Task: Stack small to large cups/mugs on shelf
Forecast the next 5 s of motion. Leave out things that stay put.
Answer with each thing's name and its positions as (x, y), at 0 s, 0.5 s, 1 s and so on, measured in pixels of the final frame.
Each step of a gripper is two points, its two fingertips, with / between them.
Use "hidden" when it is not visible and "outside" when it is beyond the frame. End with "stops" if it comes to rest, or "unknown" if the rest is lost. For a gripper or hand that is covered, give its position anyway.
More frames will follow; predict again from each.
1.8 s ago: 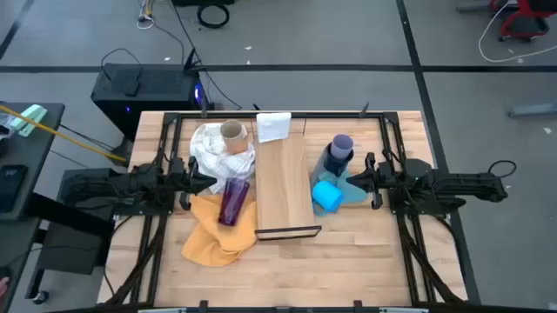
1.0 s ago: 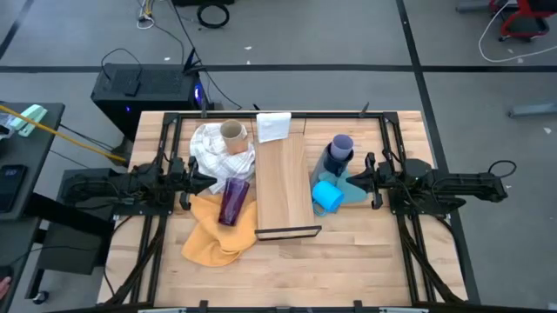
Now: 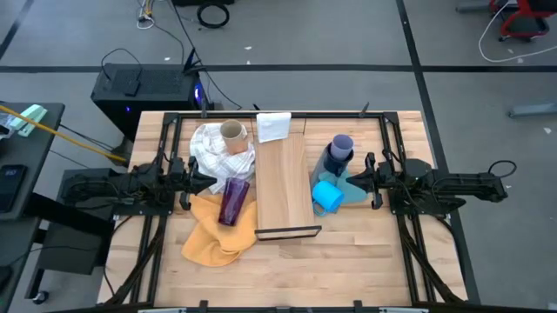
robot's right gripper: (346, 180)/(346, 179) (346, 180)/(346, 179) (346, 180)/(346, 179) (346, 180)/(346, 179) (346, 180)/(346, 179) (346, 180)/(346, 179) (346, 180)/(346, 179) (346, 180)/(346, 179) (364, 162)/(363, 161) (377, 143)/(376, 142) (333, 130)/(333, 128)

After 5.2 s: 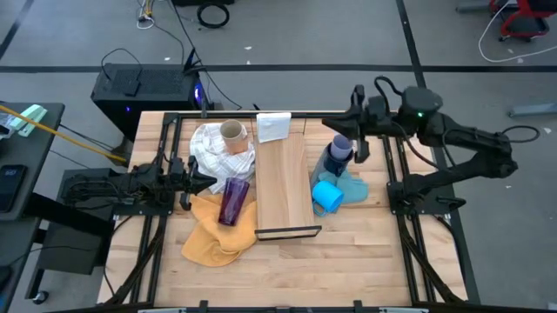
robot's left gripper: (217, 180)/(217, 181) (199, 158)/(198, 160) (198, 145)/(198, 148) (218, 129)/(218, 135) (254, 137)/(255, 142) (247, 135)/(248, 141) (247, 136)/(248, 141) (247, 136)/(248, 141) (247, 136)/(248, 141) (248, 140)/(249, 144) (243, 145)/(244, 150)
robot's right gripper: (322, 120)/(322, 119) (319, 110)/(319, 110) (323, 104)/(323, 103) (325, 113)/(324, 112) (332, 124)/(332, 123) (323, 126)/(323, 125) (321, 125)/(322, 124) (321, 125)/(322, 124) (321, 125)/(322, 124) (321, 123)/(321, 122) (320, 119)/(321, 119)

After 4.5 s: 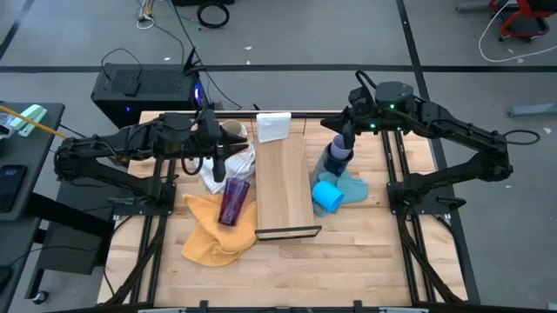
robot's left gripper: (248, 140)/(249, 144) (243, 145)/(244, 150) (255, 156)/(255, 161) (260, 150)/(260, 155) (260, 138)/(261, 141) (250, 158)/(250, 161) (243, 164)/(243, 170) (237, 169)/(239, 174) (243, 178)/(244, 185) (239, 174)/(240, 181) (243, 179)/(244, 187)
robot's right gripper: (321, 123)/(321, 122) (320, 119)/(321, 119) (321, 112)/(321, 112) (320, 109)/(320, 109) (319, 108)/(320, 108) (318, 102)/(319, 101) (315, 114)/(316, 113) (323, 127)/(323, 127) stops

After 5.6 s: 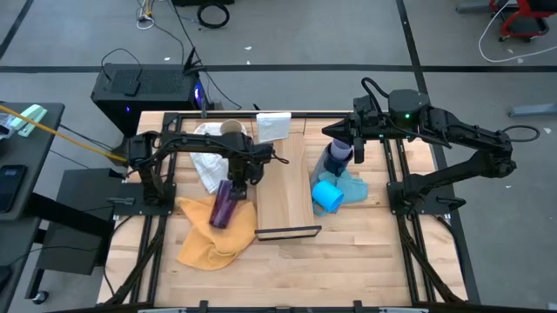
purple translucent tumbler: (224, 204) (215, 202) (213, 192) (229, 183) (256, 171) (276, 161) (270, 167) (268, 174) (267, 181) (269, 192) (271, 199)
orange cloth: (216, 231) (212, 230) (206, 220) stops
robot's left gripper: (239, 187)/(239, 194) (233, 192)/(233, 194) (235, 190)/(235, 191) (247, 183)/(247, 184) (274, 160)/(274, 161) (285, 158)/(285, 159) (284, 176)/(284, 176) (278, 184)/(278, 184) (282, 189)/(282, 189) (284, 197)/(284, 198) (286, 206)/(286, 206)
robot's right gripper: (322, 131)/(323, 130) (323, 132)/(323, 131) (323, 133)/(323, 132) (323, 135)/(323, 134) (336, 129)/(336, 128) (364, 112)/(364, 111) (364, 113)/(364, 112) (363, 112)/(363, 112) (355, 113)/(355, 112) (362, 113)/(362, 112) (362, 114)/(362, 114)

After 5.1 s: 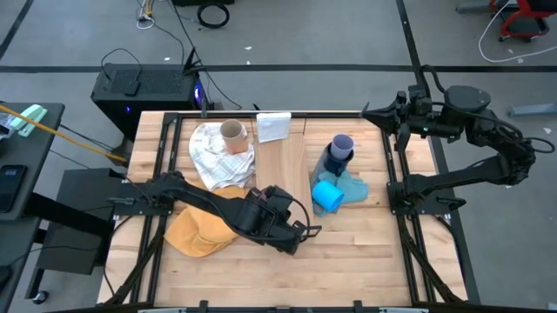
robot's left gripper: (285, 206)/(286, 206) (284, 208)/(285, 209) (285, 212)/(285, 212) (285, 212)/(287, 214) (282, 209)/(290, 216) (284, 204)/(292, 211) (292, 175)/(299, 181) (276, 146)/(281, 151) (254, 127)/(259, 131) (251, 121)/(255, 124) (230, 94)/(232, 95)

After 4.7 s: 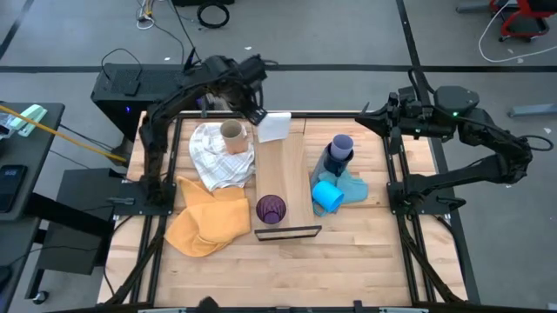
robot's left gripper: (246, 112)/(249, 114) (207, 75)/(209, 76) (211, 119)/(213, 120) (230, 113)/(234, 117) (224, 122)/(228, 124) (223, 121)/(226, 124) (223, 119)/(228, 122) (225, 123)/(230, 126) (226, 123)/(230, 127) (225, 123)/(226, 123) (225, 125)/(225, 125)
robot's right gripper: (355, 119)/(355, 118) (356, 119)/(356, 118) (353, 119)/(353, 118) (347, 113)/(347, 112) (333, 118)/(334, 117) stops

